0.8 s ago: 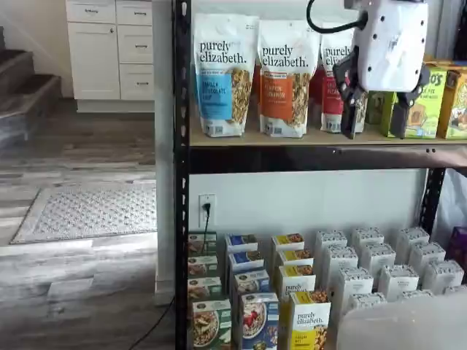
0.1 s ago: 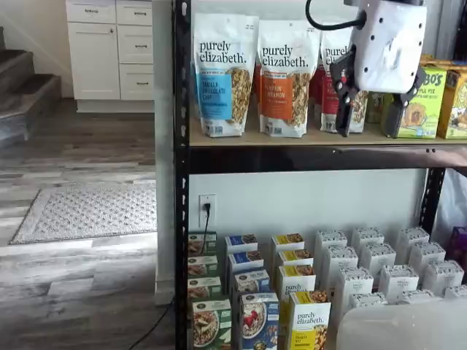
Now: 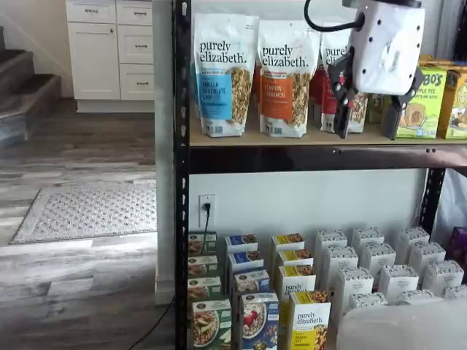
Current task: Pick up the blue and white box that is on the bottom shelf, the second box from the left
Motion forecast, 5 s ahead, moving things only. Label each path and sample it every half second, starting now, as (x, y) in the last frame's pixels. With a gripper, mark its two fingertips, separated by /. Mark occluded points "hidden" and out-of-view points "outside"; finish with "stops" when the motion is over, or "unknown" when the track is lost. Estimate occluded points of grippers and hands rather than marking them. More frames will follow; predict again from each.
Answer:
robot gripper: (343, 139)/(392, 140) (333, 152)/(380, 153) (322, 171)/(369, 173) (312, 198)/(357, 198) (302, 224)/(345, 222) (295, 243)/(336, 241) (286, 260)/(325, 258) (277, 273)/(315, 271) (271, 282)/(308, 281) (265, 290)/(302, 289) (261, 297)/(297, 295)

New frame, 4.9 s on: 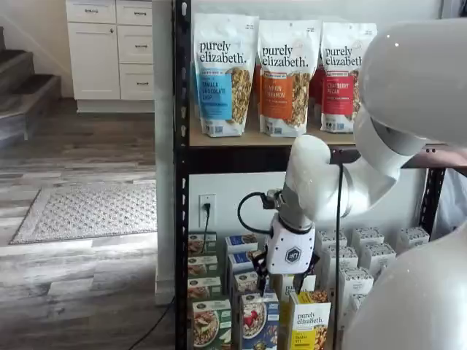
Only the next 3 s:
robot gripper: (261, 296)/(298, 295) (259, 300)/(295, 298) (256, 303)/(292, 301) (254, 307)/(290, 304) (253, 310)/(288, 308) (252, 314)/(286, 313) (250, 317)/(284, 315)

